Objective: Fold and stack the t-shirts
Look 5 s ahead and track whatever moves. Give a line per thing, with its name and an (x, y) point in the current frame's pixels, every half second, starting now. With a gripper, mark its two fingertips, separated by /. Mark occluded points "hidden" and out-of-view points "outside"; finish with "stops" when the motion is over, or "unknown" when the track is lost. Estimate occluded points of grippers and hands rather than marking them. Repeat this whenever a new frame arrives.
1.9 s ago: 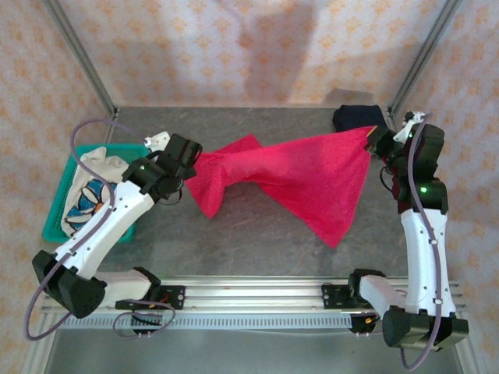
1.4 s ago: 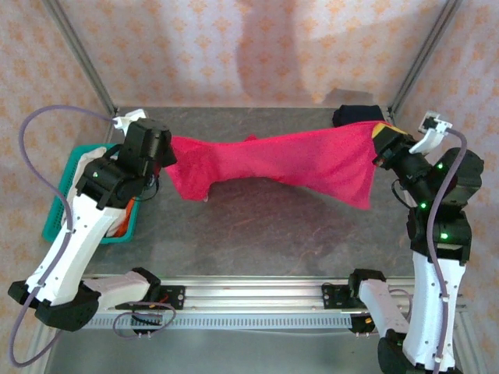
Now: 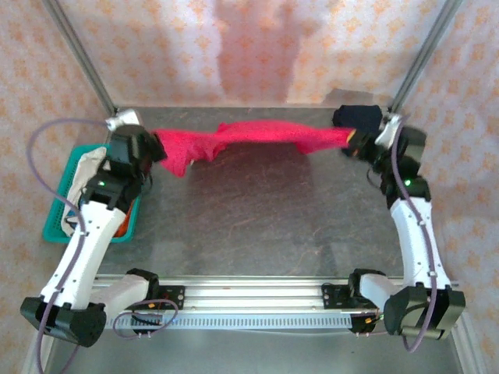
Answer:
red t-shirt: (249, 139) (253, 177) (249, 179) (249, 179) (249, 179) (249, 179) (249, 179) (249, 179) (249, 179) (251, 178) (255, 177)
robot's left gripper: (148, 136)/(148, 136) (170, 203)/(173, 201) (159, 221)/(176, 207) (180, 213)/(184, 196) (181, 223)/(182, 204) (187, 223)/(188, 209) (185, 207)/(185, 207) (182, 216)/(183, 206) (184, 212)/(184, 212) (173, 195)/(173, 194) (139, 176)/(139, 176)
robot's right gripper: (352, 134)/(352, 134) (333, 193)/(333, 193) (327, 200)/(327, 200) (327, 202)/(327, 202) (327, 204)/(327, 204) (327, 204)/(327, 204) (327, 204)/(327, 204) (328, 201)/(328, 201) (328, 201)/(328, 201) (337, 185)/(338, 185) (360, 165)/(360, 165)

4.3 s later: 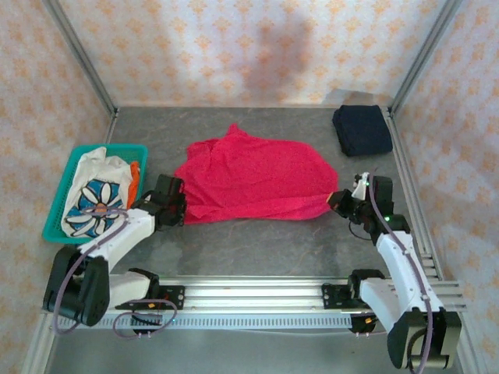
red t-shirt: (249, 178) (253, 177) (257, 176) (258, 154) (256, 118) (254, 150) (252, 182) (251, 186) (251, 186) (250, 184) (250, 177)
robot's left gripper: (182, 207)/(182, 207) (145, 177)/(145, 177) (156, 161)/(156, 161) (172, 64)/(172, 64) (119, 80)/(120, 80) (155, 199)/(155, 199) (146, 223)/(158, 210) (172, 181)/(191, 171) (215, 131)/(220, 129) (204, 139)/(207, 137) (190, 133)/(195, 127)
robot's right gripper: (330, 199)/(330, 199) (359, 163)/(359, 163) (347, 153)/(348, 153) (350, 66)/(350, 66) (383, 63)/(383, 63) (332, 189)/(333, 189) (329, 210)/(338, 221) (321, 181)/(332, 188) (311, 156)/(316, 159) (318, 158)/(321, 160) (322, 142)/(324, 143)

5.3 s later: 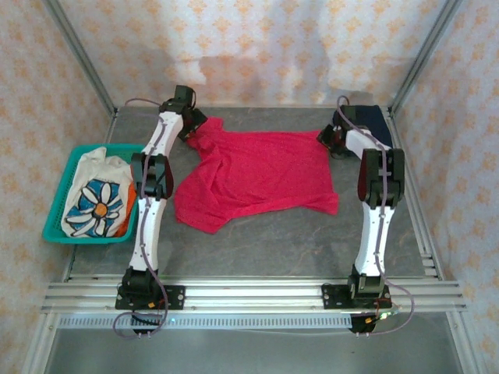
red t-shirt: (250, 172) (249, 171) (249, 171) (249, 171) (249, 171) (249, 171) (249, 170) (259, 175) (267, 164) (259, 145) (246, 125)
robot's left gripper: (187, 135)/(200, 122) (172, 154)/(192, 140) (168, 226)/(181, 208) (180, 230)/(186, 213) (180, 231)/(185, 216) (183, 229)/(187, 216) (186, 216)/(186, 215) (164, 183)/(164, 183) (171, 144)/(171, 144) (168, 58)/(168, 58) (136, 117)/(136, 117)
robot's right gripper: (320, 140)/(326, 144) (331, 158)/(343, 168) (319, 196)/(331, 208) (321, 189)/(332, 202) (323, 196)/(324, 197) (325, 198)/(325, 198) (326, 190)/(326, 190) (356, 170)/(356, 170) (340, 140)/(340, 140) (350, 60)/(350, 60) (345, 113)/(345, 113)

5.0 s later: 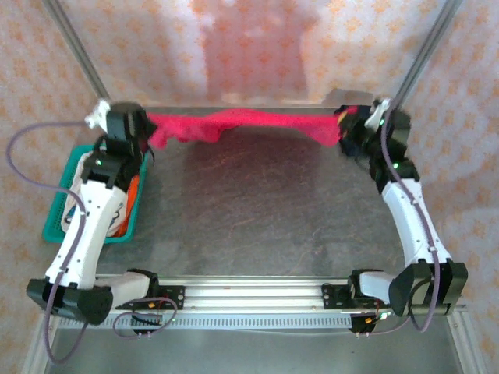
red t-shirt: (246, 125) (249, 188) (250, 190) (250, 192) (251, 192) (252, 179) (253, 167) (252, 176) stops
robot's left gripper: (137, 120)/(137, 120) (162, 212)/(162, 212) (162, 225)/(162, 224) (162, 217)/(163, 217) (170, 215)/(171, 215) (177, 181)/(177, 181) (167, 183)/(167, 183) (157, 225)/(168, 214) (166, 234)/(176, 224) (178, 229)/(182, 223) (179, 229)/(179, 229)
robot's right gripper: (344, 116)/(344, 116) (328, 204)/(328, 204) (329, 223)/(329, 223) (330, 223)/(330, 224) (325, 213)/(325, 213) (322, 178)/(322, 178) (328, 188)/(328, 188) (326, 220)/(336, 230) (321, 214)/(334, 224) (309, 218)/(322, 227) (310, 217)/(323, 227)

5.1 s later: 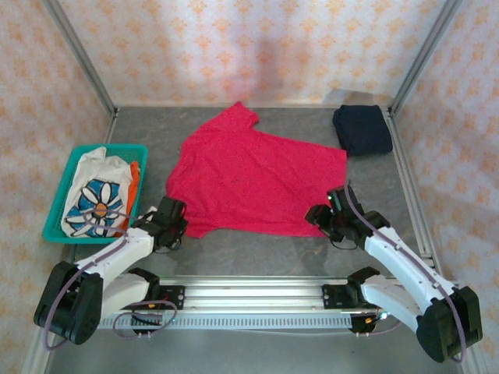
robot's left gripper: (178, 229)/(179, 229) (173, 237)/(173, 237) (172, 240)/(173, 240) (172, 240)/(173, 240) (169, 232)/(170, 232) (172, 207)/(172, 207) (177, 186)/(177, 186) (187, 170)/(188, 170) (196, 156)/(196, 156) (199, 161)/(199, 161) (201, 153)/(201, 153)
robot's right gripper: (310, 217)/(323, 227) (328, 219)/(342, 230) (318, 217)/(327, 226) (321, 228)/(321, 228) (332, 230)/(332, 230) (329, 222)/(329, 222) (328, 210)/(328, 210) (327, 203)/(327, 203) (328, 203)/(328, 203) (331, 196)/(331, 196) (337, 194)/(337, 194)

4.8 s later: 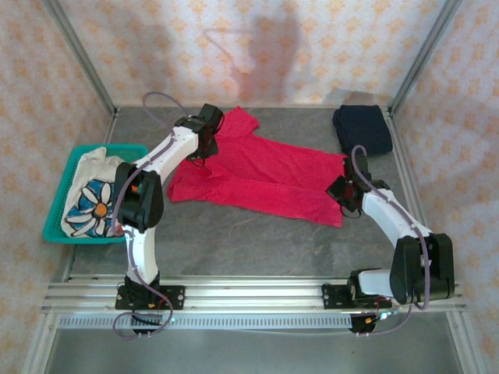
robot's left gripper: (200, 154)/(200, 153) (202, 150)/(202, 150) (205, 144)/(205, 144) (206, 141)/(211, 141) (175, 150)/(194, 145) (184, 181)/(191, 178) (179, 180)/(185, 177) (167, 171)/(177, 167) (171, 186)/(177, 185) (175, 188)/(175, 188) (170, 174)/(171, 174)
robot's right gripper: (336, 194)/(337, 194) (335, 192)/(335, 192) (334, 190)/(334, 190) (333, 189)/(334, 190) (326, 178)/(340, 186) (305, 191)/(315, 196) (311, 193)/(320, 198) stops

